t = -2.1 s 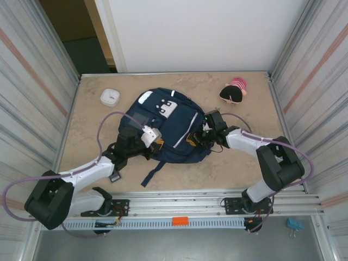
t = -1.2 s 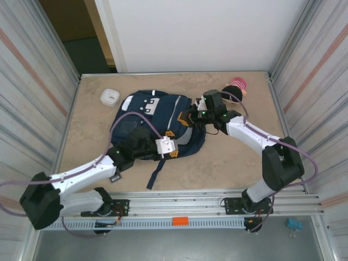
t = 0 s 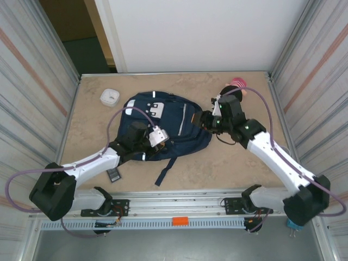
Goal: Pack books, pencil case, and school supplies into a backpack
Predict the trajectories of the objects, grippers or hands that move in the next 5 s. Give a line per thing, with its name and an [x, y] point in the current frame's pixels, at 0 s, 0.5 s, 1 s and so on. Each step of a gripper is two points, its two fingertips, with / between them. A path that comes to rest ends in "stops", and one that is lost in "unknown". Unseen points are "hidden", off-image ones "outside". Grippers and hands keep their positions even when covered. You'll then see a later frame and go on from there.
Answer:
navy backpack: [163, 126] [164, 130] [164, 130] [162, 130] [157, 130] [150, 132] [147, 134] [147, 134] [147, 133] [151, 128] [154, 125]
robot's left gripper: [163, 142]/[163, 142] [166, 145]/[166, 145] [167, 146]/[167, 146] [165, 145]/[165, 145] [159, 144]/[159, 145] [157, 145]/[157, 145] [141, 140]/[153, 142] [132, 155]/[143, 151] [123, 159]/[134, 153] [114, 136]/[124, 129] [125, 124]/[138, 125]
robot's right gripper: [193, 119]/[198, 121] [180, 147]/[187, 147] [174, 150]/[181, 147] [182, 144]/[182, 144] [199, 137]/[206, 136] [188, 131]/[191, 133] [185, 133]/[186, 133] [182, 126]/[189, 130] [176, 137]/[182, 139] [172, 122]/[180, 125] [178, 134]/[186, 137]

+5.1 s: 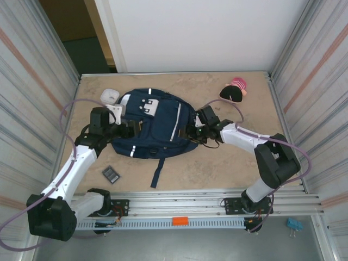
robot's left gripper: [125, 123]/[138, 124] [142, 122]/[152, 127] [158, 126]/[166, 134] [161, 137]/[162, 151] [157, 140]/[156, 154] [160, 138]/[161, 141] [166, 139]/[166, 139] [167, 140]/[167, 140] [166, 138]/[166, 138] [162, 137]/[162, 137] [132, 134]/[146, 135]
robot's right gripper: [181, 135]/[189, 138] [184, 123]/[192, 127] [183, 128]/[191, 131] [184, 129]/[192, 133] [187, 130]/[194, 134] [188, 130]/[195, 133] [187, 144]/[195, 144] [174, 144]/[182, 141] [179, 137]/[180, 137] [195, 134]/[196, 134] [187, 145]/[187, 145]

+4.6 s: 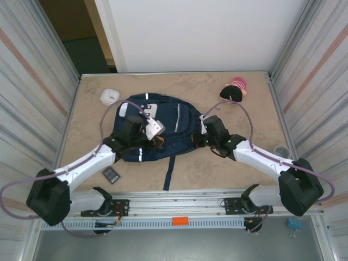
navy backpack: [157, 127] [156, 130] [160, 130] [169, 127] [168, 127] [164, 126] [161, 126] [158, 127] [160, 130] stops
robot's left gripper: [159, 135]/[162, 139] [130, 140]/[144, 139] [131, 145]/[144, 139] [138, 127]/[148, 120] [149, 146]/[155, 140] [153, 142]/[153, 142] [136, 134]/[137, 134] [126, 129]/[127, 127] [140, 125]/[150, 130] [164, 147]/[167, 158] [163, 147]/[163, 148]
robot's right gripper: [194, 135]/[194, 135] [185, 148]/[185, 148] [173, 162]/[174, 162] [160, 158]/[160, 158] [159, 158]/[160, 158] [161, 157]/[161, 157] [179, 150]/[179, 150] [179, 148]/[179, 148] [178, 151]/[178, 151] [177, 152]/[177, 152] [184, 146]/[184, 146]

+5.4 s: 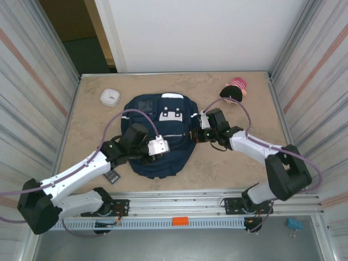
robot's left gripper: [161, 151]/[161, 151] [159, 152]/[160, 154] [157, 145]/[160, 161] [158, 141]/[162, 156] [160, 149]/[160, 149] [157, 148]/[157, 149] [157, 149]/[157, 149] [157, 148]/[157, 148] stops
robot's right gripper: [192, 134]/[193, 134] [189, 127]/[190, 127] [195, 123]/[201, 123] [193, 129]/[199, 128] [190, 132]/[196, 129] [179, 133]/[183, 129] [176, 140]/[179, 137] [181, 139]/[185, 135] [174, 136]/[179, 131] [177, 141]/[180, 137] [181, 140]/[181, 139]

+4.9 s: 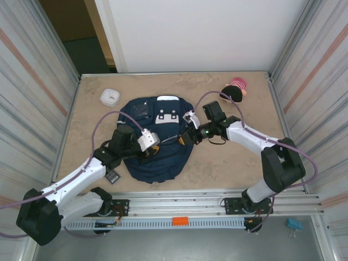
navy backpack: [156, 138] [157, 136] [159, 136] [161, 135] stops
robot's left gripper: [158, 146]/[158, 147] [159, 143]/[159, 143] [166, 135]/[172, 142] [136, 139]/[146, 137] [138, 147]/[144, 144] [146, 144]/[146, 144] [145, 143]/[146, 143] [144, 141]/[145, 141] stops
robot's right gripper: [179, 140]/[181, 139] [178, 142]/[178, 142] [177, 148]/[177, 147] [182, 145]/[182, 145] [181, 146]/[181, 145] [180, 148]/[180, 148] [159, 156]/[160, 155] [161, 146]/[169, 143] [172, 139]/[179, 143] [175, 137]/[184, 132] [166, 150]/[171, 138]

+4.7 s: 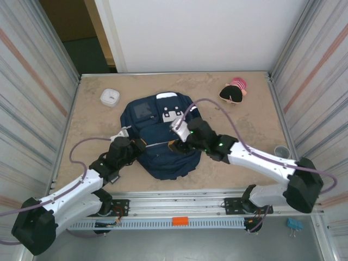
robot's left gripper: [143, 142]/[144, 142] [142, 140]/[142, 140] [141, 138]/[141, 138] [141, 139]/[145, 135] [148, 141]/[156, 142] [153, 145]/[163, 147] [156, 144]/[162, 145] [144, 141]/[144, 141] [136, 137]/[143, 135] [112, 160]/[122, 148] [112, 170]/[122, 157]
robot's right gripper: [170, 142]/[177, 133] [164, 150]/[169, 137] [164, 154]/[168, 140] [168, 141]/[168, 140] [172, 136]/[173, 135] [171, 136]/[171, 136] [171, 137]/[171, 136] [172, 135]/[173, 135] [172, 129]/[172, 128] [169, 129]/[175, 123] [154, 138]/[159, 134]

